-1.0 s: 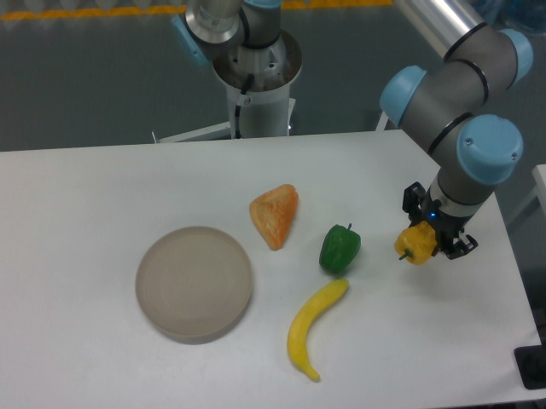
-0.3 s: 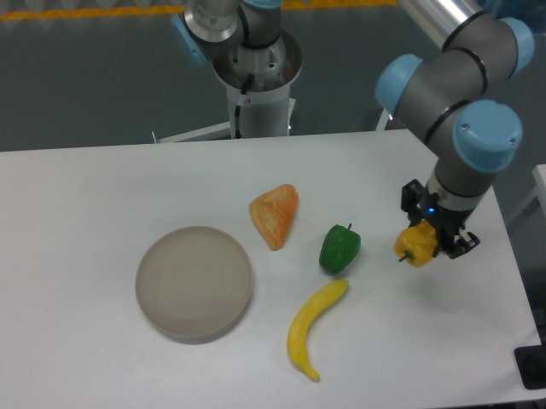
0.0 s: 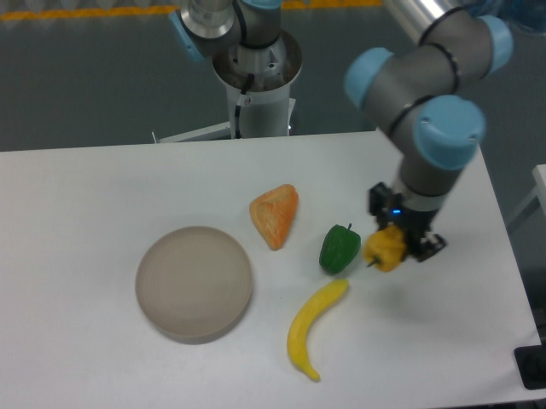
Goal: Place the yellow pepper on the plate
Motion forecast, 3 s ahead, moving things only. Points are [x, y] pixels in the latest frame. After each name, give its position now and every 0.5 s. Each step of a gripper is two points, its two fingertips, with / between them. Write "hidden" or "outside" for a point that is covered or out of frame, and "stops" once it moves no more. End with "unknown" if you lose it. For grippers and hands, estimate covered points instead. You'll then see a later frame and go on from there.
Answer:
yellow pepper: [386, 248] [278, 260] [214, 276] [200, 285] [199, 281] stops
gripper: [388, 248]/[385, 246] [281, 254]/[278, 252] [216, 277]/[213, 275] [216, 286]/[198, 272] [229, 291]/[192, 263] [331, 291]/[287, 266] [426, 262]/[388, 229]

